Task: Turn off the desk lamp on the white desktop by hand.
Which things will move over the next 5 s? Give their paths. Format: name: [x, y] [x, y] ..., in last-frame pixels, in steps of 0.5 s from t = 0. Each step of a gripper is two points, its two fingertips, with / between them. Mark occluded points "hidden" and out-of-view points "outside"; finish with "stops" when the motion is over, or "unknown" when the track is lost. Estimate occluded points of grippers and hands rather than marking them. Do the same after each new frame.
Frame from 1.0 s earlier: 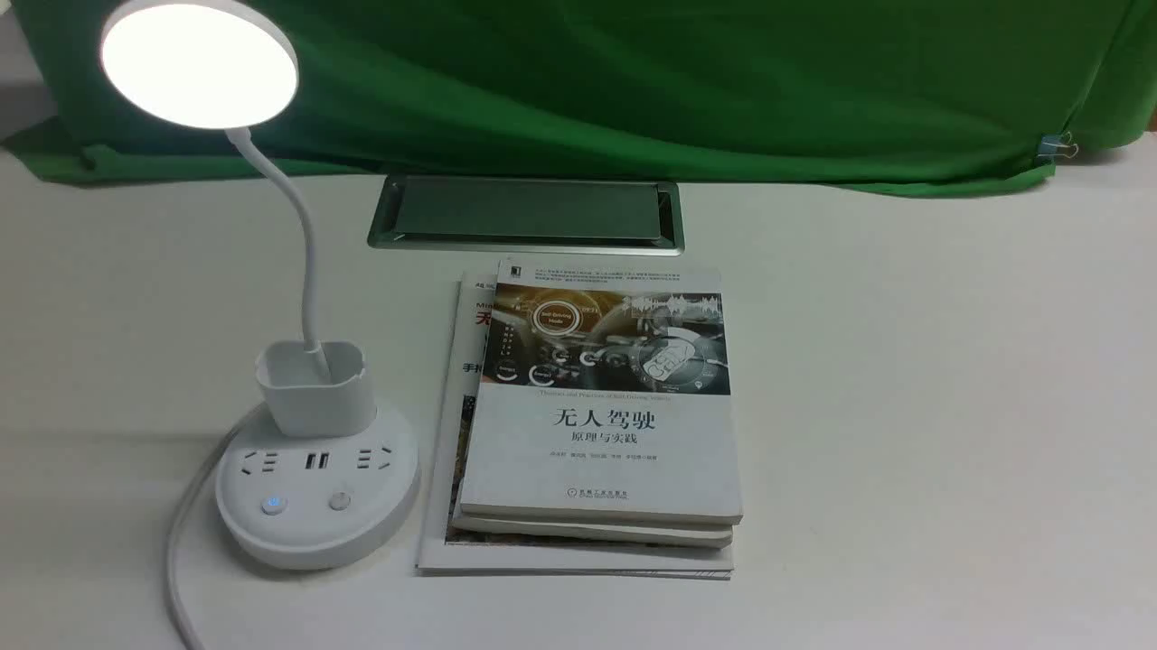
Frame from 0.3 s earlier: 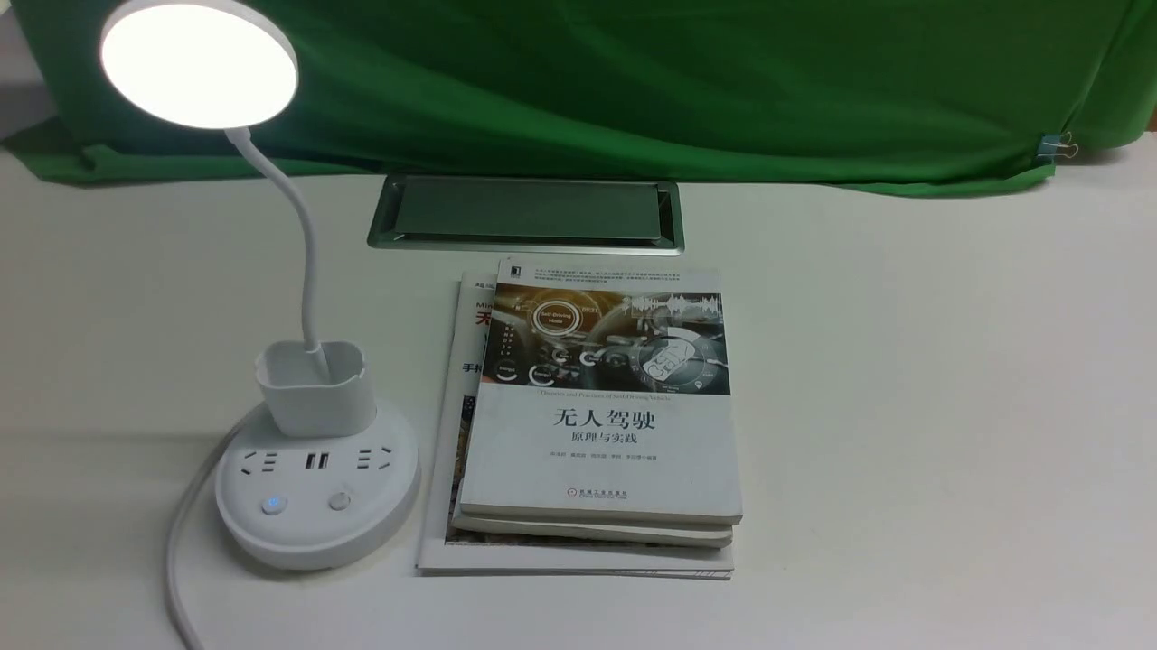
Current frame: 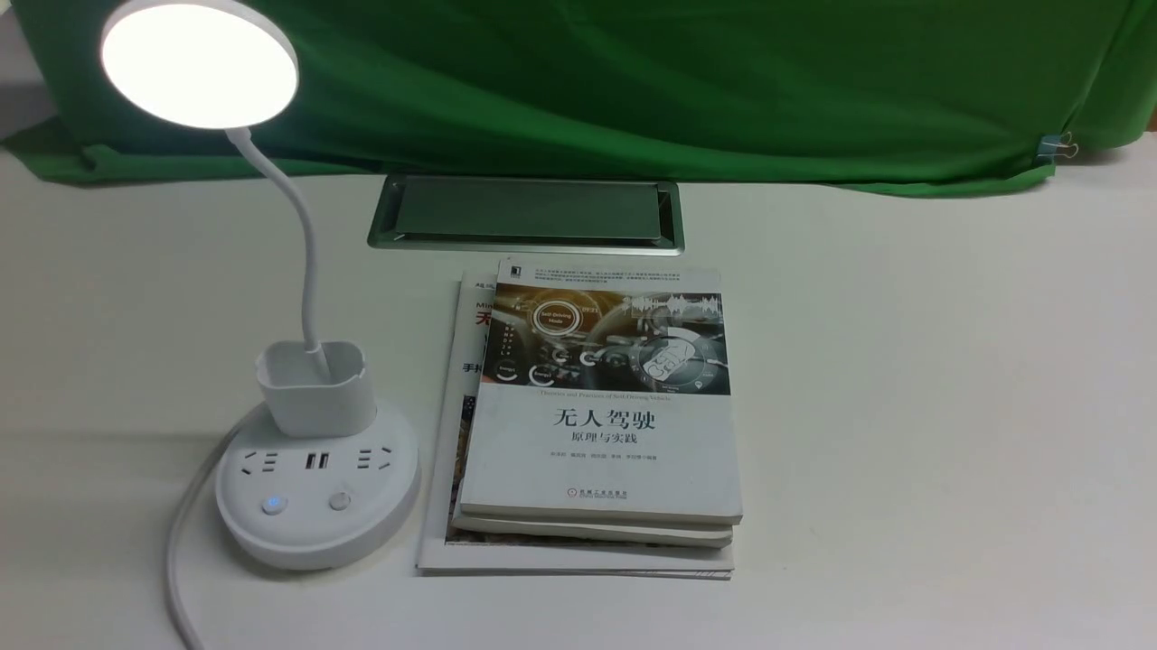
robot's left gripper: outside outside outside [210, 465]/[211, 464] [334, 475]/[336, 476] [337, 492]/[338, 492] [344, 476]/[345, 476] [337, 501]/[338, 502] [291, 422]/[293, 423] [150, 368]/[152, 368] [51, 367]/[52, 368]

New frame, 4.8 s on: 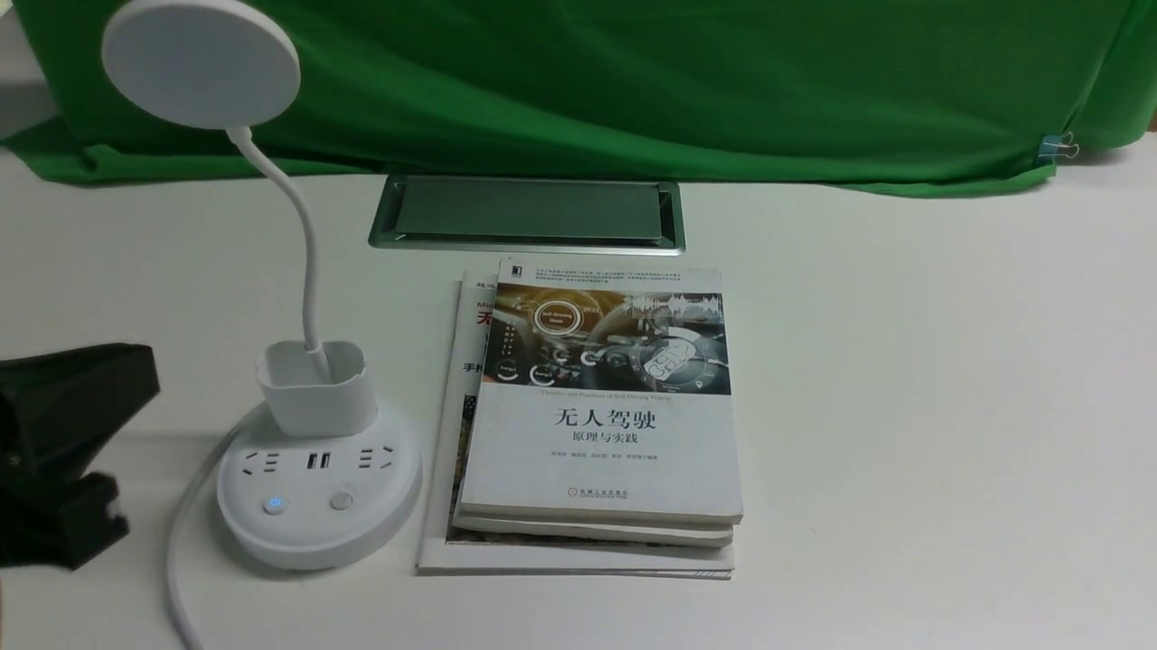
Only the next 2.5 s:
robot's left gripper: [134, 365]/[136, 366] [10, 525]/[12, 525] [47, 602]/[49, 602] [32, 580]/[36, 581] [22, 579]/[26, 580] [21, 579]/[25, 579]

